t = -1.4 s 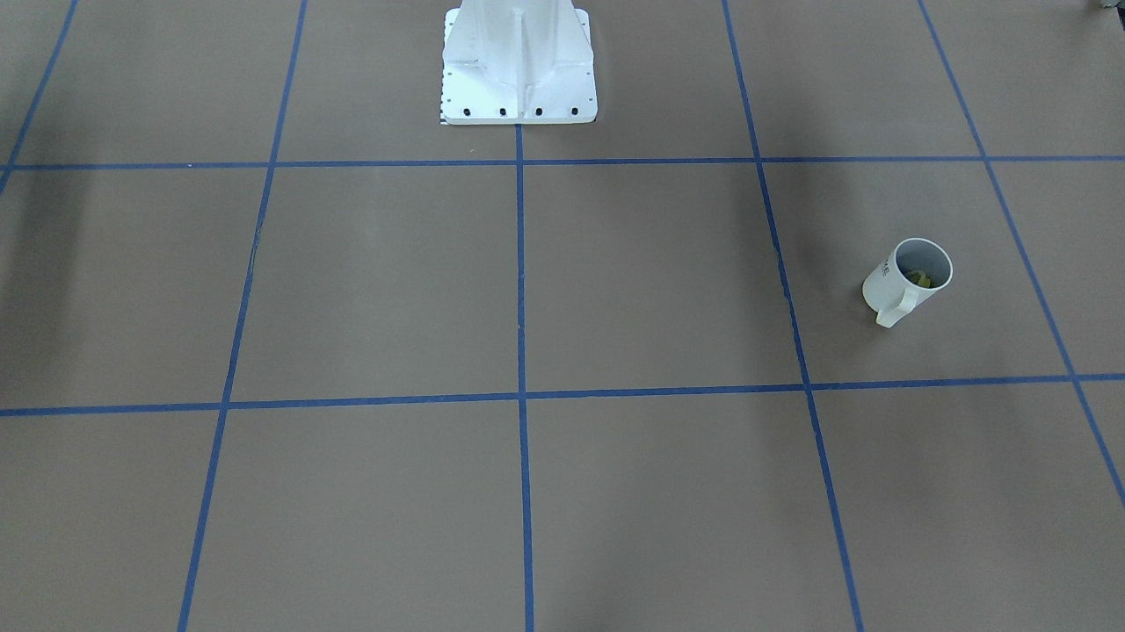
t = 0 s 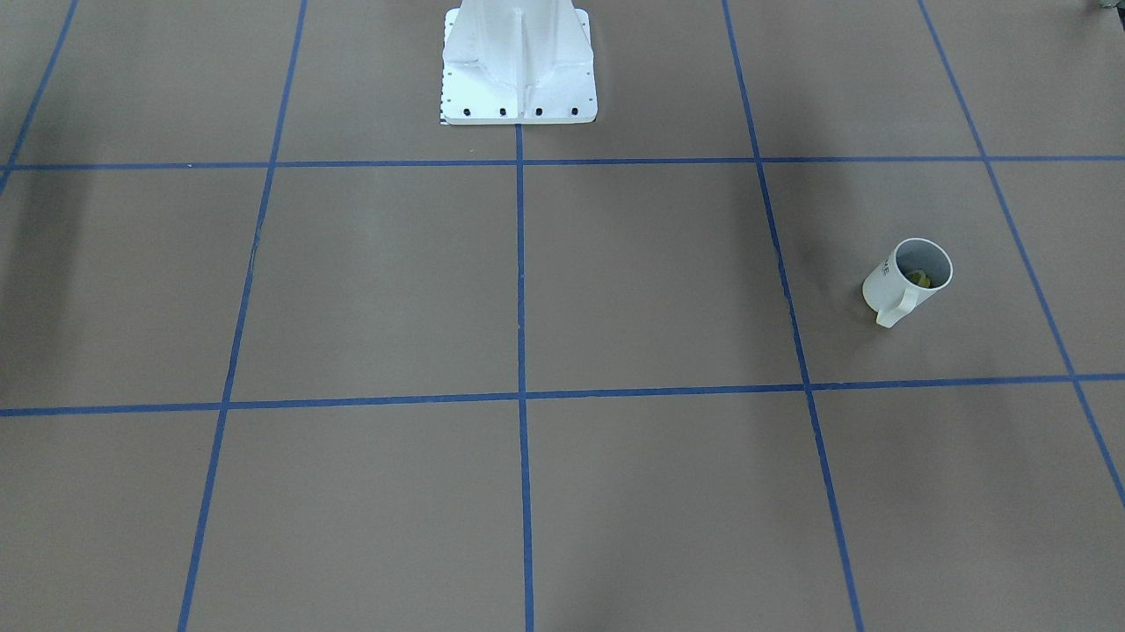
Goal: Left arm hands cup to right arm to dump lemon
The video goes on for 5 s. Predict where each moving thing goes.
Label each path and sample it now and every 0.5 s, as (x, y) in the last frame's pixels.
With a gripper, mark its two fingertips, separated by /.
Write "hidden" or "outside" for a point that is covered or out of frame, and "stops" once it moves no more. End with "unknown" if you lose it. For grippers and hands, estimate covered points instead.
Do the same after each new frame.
white mug: (907, 283) (907, 283) (907, 283) (907, 283) (907, 283) (907, 283) (907, 283) (907, 283) (890, 284) (828, 264) (754, 239)
yellow-green lemon slice: (918, 281) (918, 281) (918, 281) (918, 281) (918, 281) (918, 281) (918, 281) (918, 281) (900, 279) (838, 259) (764, 235)
robot's left gripper: outside outside/(1092, 199) (1094, 241)/(1031, 221) (1032, 260)/(970, 235) (1007, 278)/(946, 254) (990, 285)/(932, 261) (975, 285)/(919, 260) (961, 285)/(912, 263) (931, 282)/(919, 277) (909, 262)/(906, 261) (826, 220)/(824, 220)

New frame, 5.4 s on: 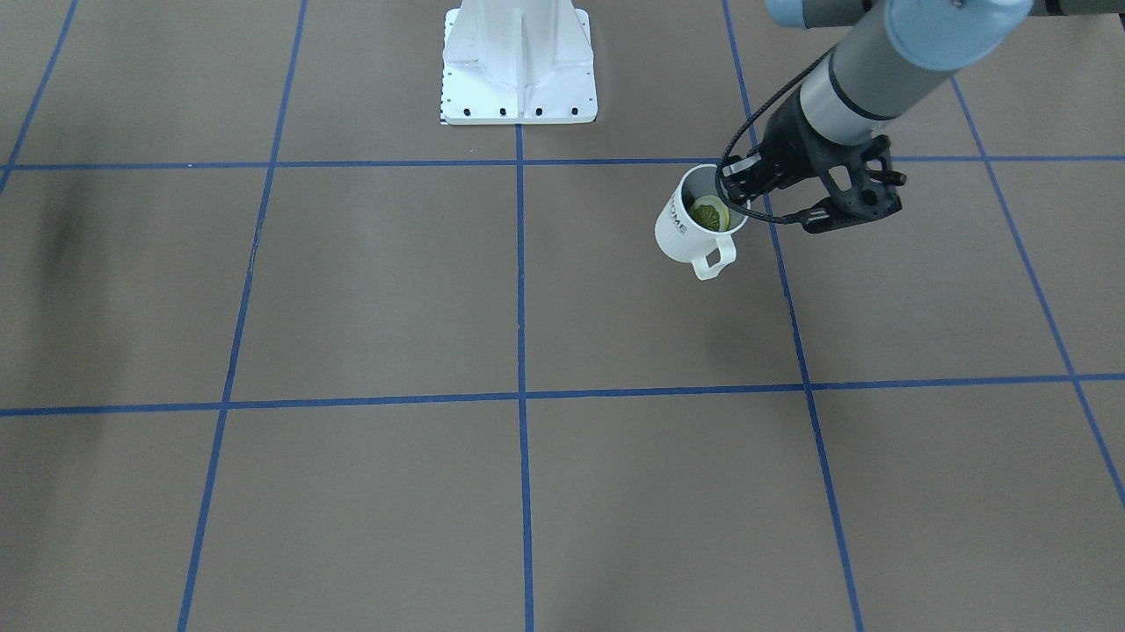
white mug: (700, 219) (632, 237) (564, 255) (506, 271) (495, 271) (484, 272) (479, 264) (475, 258) (472, 253) (469, 245) (467, 237)
yellow-green lemon slice: (708, 216) (641, 235) (574, 254) (517, 270) (508, 267) (498, 264) (493, 257) (489, 250) (486, 244) (484, 236) (481, 227)
robot's left gripper: (739, 203)/(736, 203) (634, 216)/(631, 217) (572, 238)/(570, 239) (535, 244)/(533, 246) (522, 243)/(519, 244) (517, 242)/(514, 243) (510, 234)/(508, 236) (507, 230)/(504, 232) (505, 227)/(502, 228) (500, 219)/(497, 220) (498, 211)/(496, 212)
robot's right gripper: outside (53, 308)/outside (213, 315)/(139, 357) (323, 287)/(256, 328) (411, 257)/(348, 293) (470, 225)/(410, 259) (482, 218)/(422, 251) (491, 217)/(429, 249) stops

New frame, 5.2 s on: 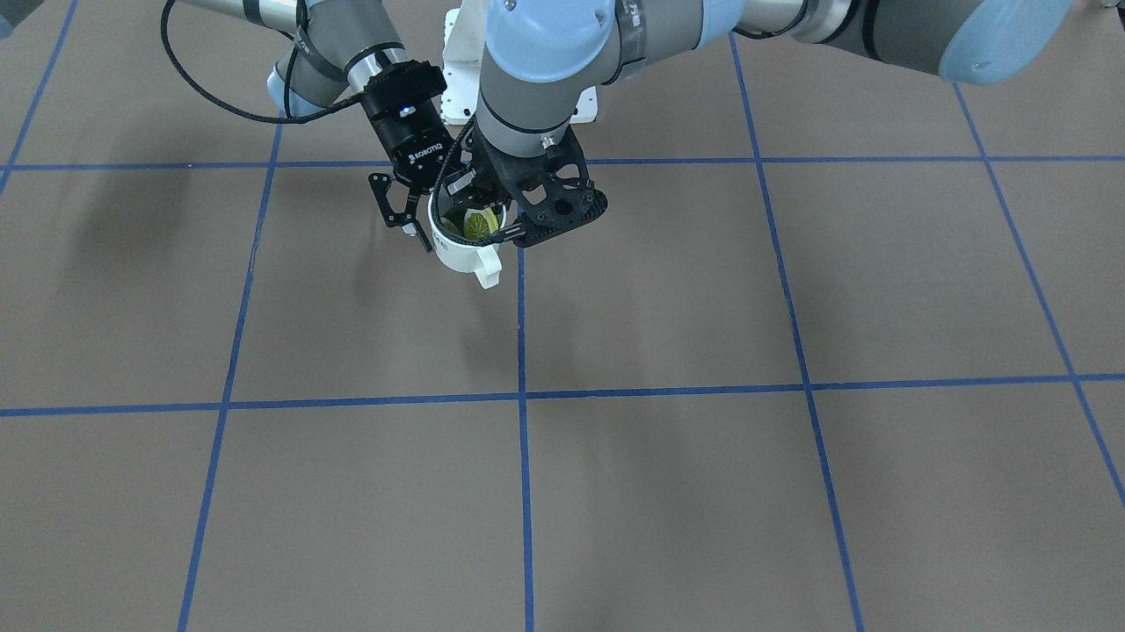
white mug: (466, 233) (463, 227) (461, 224) (459, 222) (453, 217) (383, 216) (242, 219) (92, 223) hidden hidden hidden
yellow-green lemon slice: (480, 223) (475, 217) (473, 215) (472, 213) (466, 211) (387, 217) (283, 225) hidden hidden hidden hidden
robot's left gripper: (500, 207)/(497, 208) (496, 200)/(494, 201) (492, 194)/(489, 195) (490, 190)/(485, 192) (516, 177)/(466, 193) (566, 174)/(491, 196) (576, 178)/(501, 201) (577, 179)/(503, 203) (578, 182)/(503, 206) (573, 183)/(499, 207) (568, 181)/(495, 207)
robot's right gripper: (498, 219)/(434, 250) (497, 223)/(433, 254) (499, 223)/(434, 253) (498, 226)/(439, 253) (496, 224)/(438, 252) (455, 218)/(397, 250) (289, 221)/(236, 259) (133, 226)/(82, 259) (13, 243)/outside outside outside

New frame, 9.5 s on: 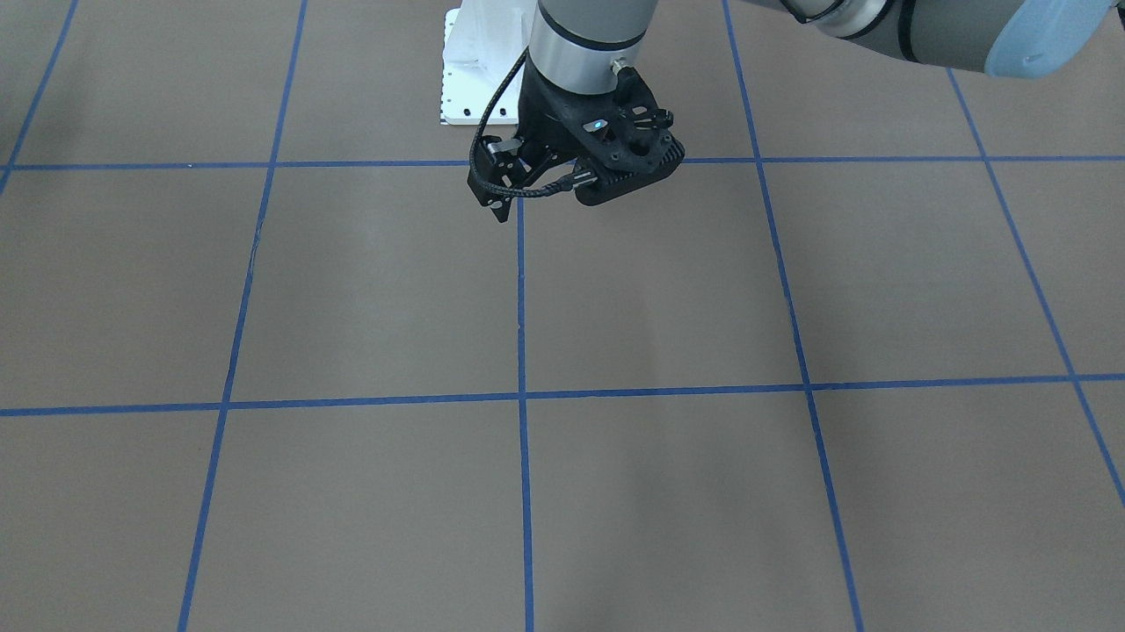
white mug: hidden hidden hidden hidden (107, 406) (309, 362) (410, 319) (460, 293) (496, 274) stops
robot's left gripper: (576, 189)/(502, 216) (574, 185)/(500, 213) (580, 186)/(506, 215) (597, 195)/(519, 221) (611, 206)/(531, 231) (630, 220)/(549, 244) (632, 220)/(551, 244) (620, 225)/(540, 255) (601, 234)/(525, 265) (580, 227)/(513, 252) (567, 217)/(512, 237)
robot's right gripper: outside outside outside outside (154, 401)/(121, 425) (363, 366)/(302, 391) (467, 324)/(400, 348) (512, 295)/(443, 314) (539, 283)/(471, 300) stops

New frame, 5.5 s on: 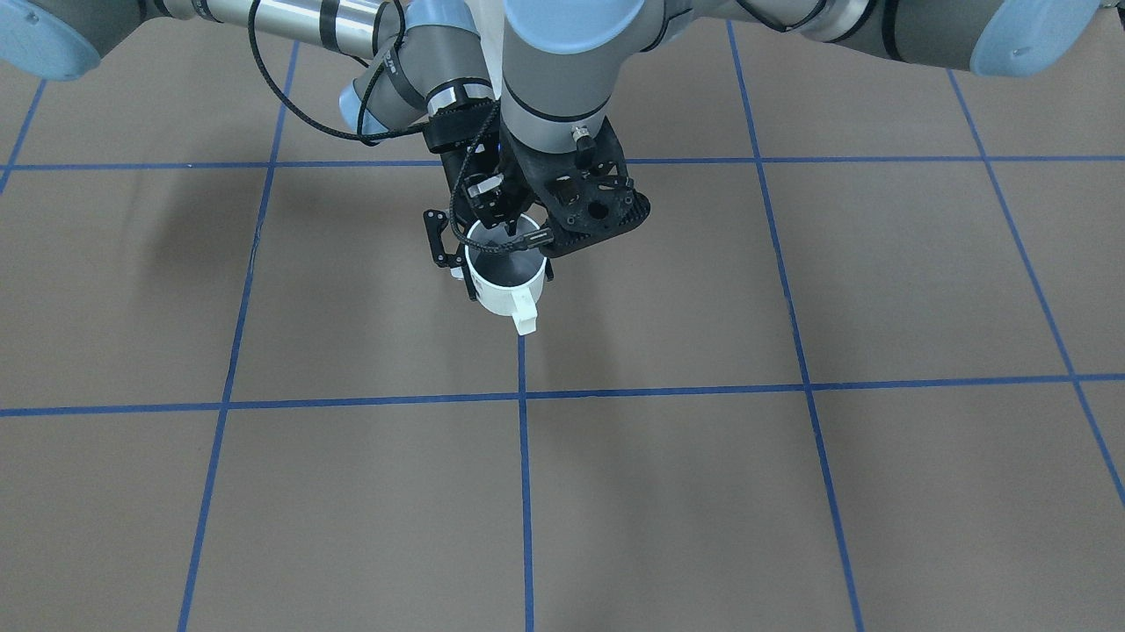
white mug: (506, 270) (505, 269) (504, 268) (502, 264) (501, 259) (499, 256) (498, 255) (508, 259) (518, 264) (595, 271) (689, 278)
robot's left gripper: (556, 213)/(510, 229) (554, 215)/(509, 231) (552, 218)/(511, 232) (548, 220)/(515, 231) (547, 220)/(516, 231) (533, 223)/(527, 225) (534, 224)/(530, 225) (542, 231)/(538, 232) (554, 240)/(550, 241) (593, 257)/(589, 259) (725, 265)/(721, 266)
robot's right gripper: (547, 280)/(479, 298) (546, 279)/(477, 297) (545, 277)/(476, 296) (543, 273)/(475, 292) (544, 266)/(477, 287) (545, 265)/(478, 285) (540, 257)/(465, 280) (525, 240)/(450, 263) (528, 217)/(456, 241) (517, 201)/(444, 227) (483, 245)/(410, 273)

